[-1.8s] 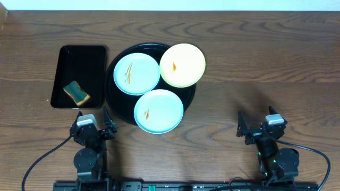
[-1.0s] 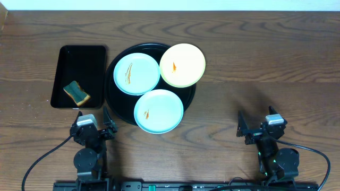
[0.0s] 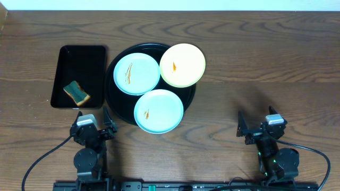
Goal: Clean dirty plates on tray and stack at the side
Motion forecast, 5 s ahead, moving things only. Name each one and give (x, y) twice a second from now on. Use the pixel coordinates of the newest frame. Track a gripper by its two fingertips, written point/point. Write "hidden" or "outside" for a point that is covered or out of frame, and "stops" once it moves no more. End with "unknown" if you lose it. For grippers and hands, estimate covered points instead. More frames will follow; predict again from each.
robot's left gripper: (82, 112)/(104, 107) (82, 112)/(104, 107) (84, 112)/(106, 107) (88, 112)/(109, 107) (90, 103)/(112, 99) (86, 92)/(109, 88) (87, 87)/(110, 82) (86, 82)/(107, 75) (87, 85)/(107, 78) (60, 86)/(79, 74) (58, 84)/(78, 73)
robot's right gripper: (240, 111)/(268, 107) (240, 111)/(268, 106) (239, 110)/(268, 104) (235, 112)/(263, 104) (236, 110)/(265, 101) (232, 94)/(261, 83) (205, 72)/(228, 58) (177, 65)/(197, 54) (158, 58)/(177, 51) (152, 77)/(165, 76) (156, 78)/(162, 78)

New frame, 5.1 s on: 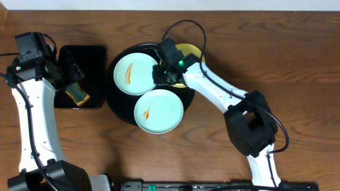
green and yellow sponge: (77, 93) (77, 93) (77, 93) (77, 93) (77, 93) (77, 93) (77, 93) (78, 93) (78, 90) (98, 80) (116, 80)
light blue plate with long smear: (137, 74) (137, 74) (134, 81) (133, 84) (133, 84) (133, 85) (132, 85) (132, 86) (129, 83) (132, 79) (133, 79)
light blue plate with small stain: (158, 111) (158, 111) (163, 115) (166, 115) (168, 114) (170, 112) stops
robot's left gripper: (58, 84)/(78, 73) (61, 87)/(80, 75) (60, 85)/(79, 74) (64, 85)/(81, 75) (72, 92)/(88, 83) (69, 95)/(85, 85) (65, 97)/(79, 85) (77, 95)/(82, 90) (76, 90)/(76, 90) (94, 78)/(95, 78) (117, 80)/(118, 79)
robot's right gripper: (154, 79)/(160, 79) (155, 84)/(161, 84) (154, 82)/(158, 82) (156, 80)/(156, 80) (156, 80)/(156, 80) (155, 79)/(155, 79) (155, 79)/(155, 79) (153, 80)/(153, 80) (150, 75)/(150, 75) (154, 72)/(154, 72) (155, 73)/(155, 73)

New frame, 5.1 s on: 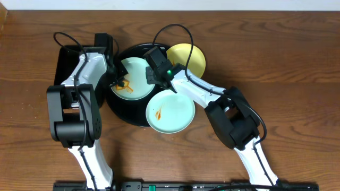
green and yellow sponge: (120, 81) (131, 86) (133, 77) (136, 73) (138, 71) (132, 73) (121, 67) (107, 75) (107, 75) (106, 74) (101, 74)
light blue plate with long smear: (133, 79) (134, 79) (135, 76) (134, 77) (134, 78) (133, 79) (132, 80) (132, 80) (131, 81) (132, 80) (138, 73)
robot's left gripper: (119, 81)/(120, 80) (131, 88)/(132, 87) (132, 71)/(133, 71) (137, 80)/(138, 79) (133, 71)/(134, 70) (129, 81)/(130, 81) (117, 70)/(118, 69) (105, 76)/(106, 76) (104, 76)/(105, 76) (104, 76)/(105, 75) (99, 75)/(100, 74)
robot's right gripper: (155, 73)/(155, 73) (156, 72)/(156, 72) (157, 71)/(157, 71) (157, 72)/(157, 72) (157, 72)/(157, 72) (154, 73)/(154, 73) (154, 74)/(155, 74) (151, 74)/(157, 73) (149, 74)/(151, 74) (150, 74)/(150, 74) (157, 53)/(157, 53)

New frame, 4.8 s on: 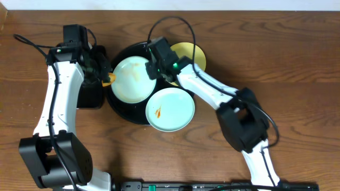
green and yellow sponge: (106, 74) (92, 75) stops
light blue plate with long smear: (133, 80) (144, 63) (149, 57) (151, 53) (153, 54) (149, 67) stops
robot's left gripper: (103, 75)/(104, 74) (90, 76)/(91, 76) stops
robot's right gripper: (153, 64)/(153, 64) (160, 48)/(160, 48) (158, 42)/(158, 42) (158, 40)/(158, 40) (156, 41)/(156, 41) (160, 47)/(160, 47) (166, 50)/(169, 49) (163, 56)/(175, 54) (165, 65)/(176, 64) (164, 69)/(171, 69) (163, 69)/(170, 69)

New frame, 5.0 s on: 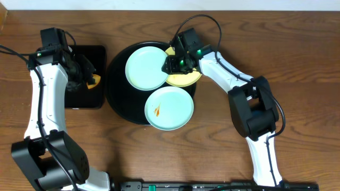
light blue plate with long smear: (148, 68) (146, 68) (145, 67) (143, 67) (198, 58) (242, 74) (244, 89) stops
light blue plate with small stain: (169, 108) (174, 115) (180, 122) (185, 128) (185, 128) (185, 128) (185, 128) (185, 128) (185, 128) (185, 128) (168, 127)
robot's right gripper: (163, 69)/(170, 69) (164, 71)/(165, 71) (163, 68)/(163, 68) (165, 61)/(165, 61) (229, 48)/(229, 48) (267, 80)/(267, 80) (258, 91)/(269, 98) (236, 95)/(250, 98) (222, 136)/(233, 137) (210, 145)/(219, 143) (197, 140)/(205, 137)

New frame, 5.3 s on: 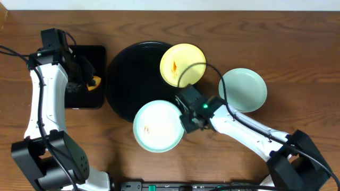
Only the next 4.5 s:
green and yellow sponge: (91, 78) (91, 78) (91, 79) (91, 79) (91, 79) (91, 79) (91, 79) (92, 79) (110, 76) (123, 90)
light blue plate with small stain: (158, 126) (151, 150) (150, 155) (150, 155) (149, 154) (146, 144) (147, 111) (143, 83) (140, 94) (140, 94)
robot's left gripper: (88, 79)/(89, 78) (89, 80)/(90, 79) (89, 80)/(90, 79) (89, 80)/(90, 79) (89, 80)/(90, 79) (89, 80)/(90, 79) (89, 80)/(90, 79) (90, 80)/(91, 79) (109, 77)/(110, 77) (122, 91)/(123, 91)
robot's right gripper: (184, 122)/(192, 118) (175, 121)/(185, 116) (175, 138)/(184, 134) (168, 135)/(175, 131) (162, 138)/(166, 134) (163, 133)/(163, 133) (168, 98)/(168, 98) (165, 77)/(165, 77) (162, 85)/(162, 85) (162, 86)/(162, 86)

